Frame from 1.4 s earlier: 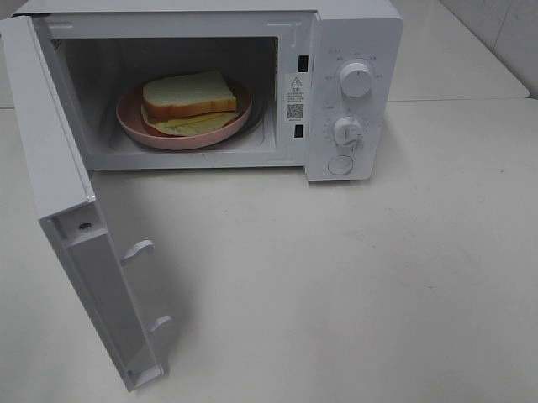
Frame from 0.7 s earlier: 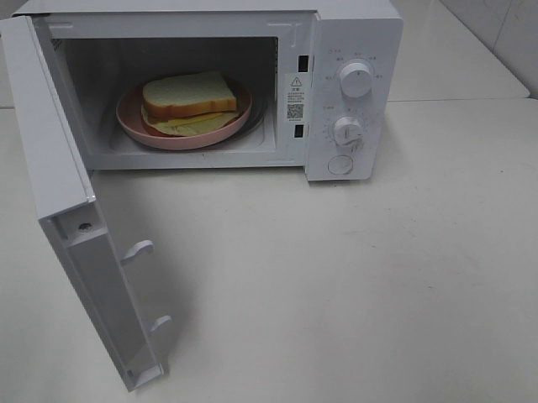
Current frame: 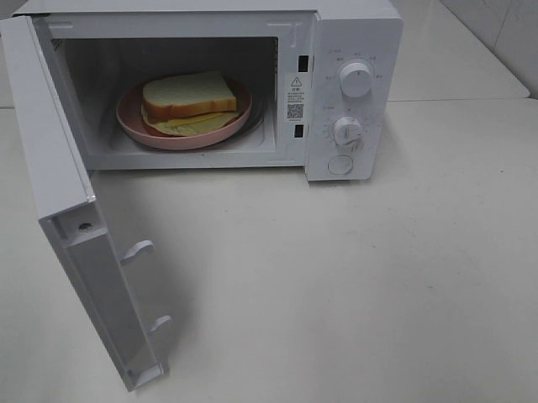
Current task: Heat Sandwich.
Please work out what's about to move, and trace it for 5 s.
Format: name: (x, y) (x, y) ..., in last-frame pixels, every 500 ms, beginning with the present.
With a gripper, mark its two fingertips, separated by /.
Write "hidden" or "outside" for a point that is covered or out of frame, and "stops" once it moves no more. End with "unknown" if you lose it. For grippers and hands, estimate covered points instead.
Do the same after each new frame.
white microwave door: (76, 195) (76, 195) (76, 195) (76, 195) (76, 195) (76, 195) (95, 186) (128, 171) (164, 138) (173, 112) (173, 105)
left gripper: outside outside outside outside outside outside outside (79, 136)/(83, 142) (135, 110)/(140, 114) (188, 82)/(193, 85) (209, 77)/(215, 79)

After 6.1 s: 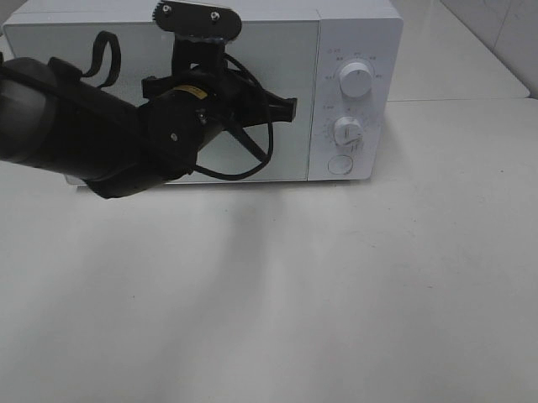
left gripper: (240, 76)/(246, 78) (261, 144)/(261, 150) (281, 212)/(277, 222) (154, 170)/(148, 183) outside outside outside outside outside outside outside

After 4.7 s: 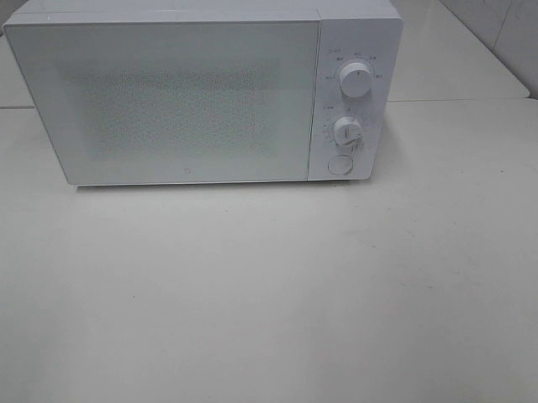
right gripper: outside outside outside outside outside (511, 72)/(534, 68) (477, 89)/(515, 83) (426, 112)/(486, 113) (370, 139)/(429, 141) (341, 137)/(402, 138) (338, 137)/(392, 137)

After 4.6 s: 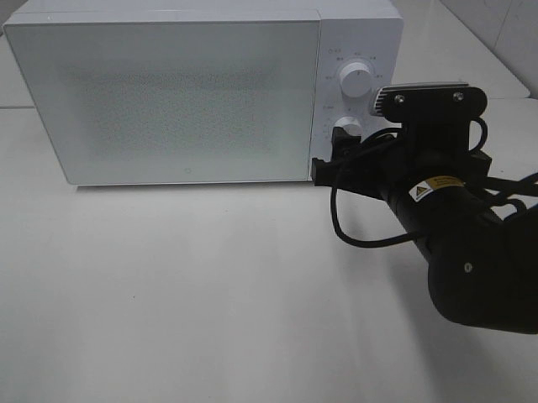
right gripper: (337, 135)/(398, 136) (339, 137)/(391, 137) (324, 130)/(377, 130) (325, 129)/(370, 129) (330, 129)/(365, 129) (334, 130)/(361, 130) (335, 130)/(360, 130) (335, 128)/(360, 132) (339, 123)/(357, 139) (345, 121)/(350, 142) (351, 120)/(345, 143)

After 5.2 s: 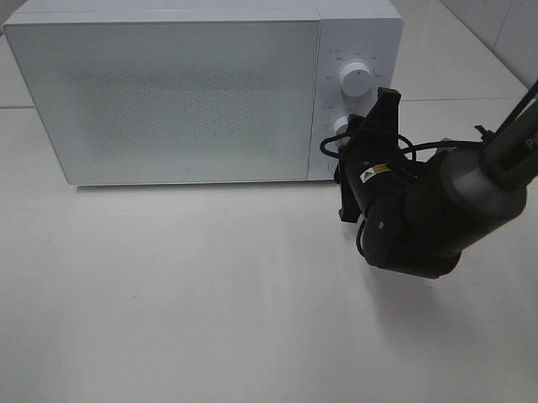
right gripper: (352, 120)/(344, 143) (352, 120)/(344, 143) (352, 117)/(343, 147) (351, 104)/(340, 165) (344, 109)/(337, 178) (328, 136)/(338, 197) (331, 162)/(331, 197) (346, 225)/(349, 244) (415, 276)/(429, 299) outside outside

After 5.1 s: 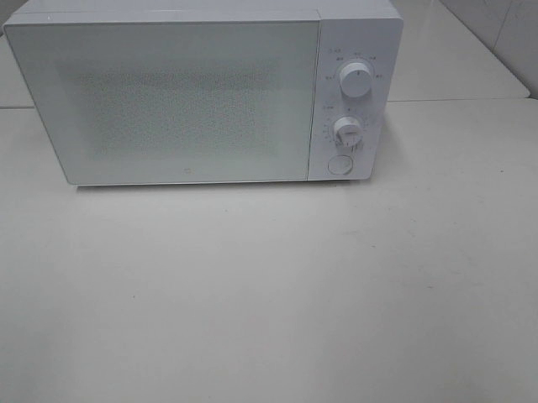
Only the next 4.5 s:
right gripper: outside outside outside outside outside outside outside (504, 89)/(536, 94) (427, 128)/(504, 127) (381, 177)/(458, 175)

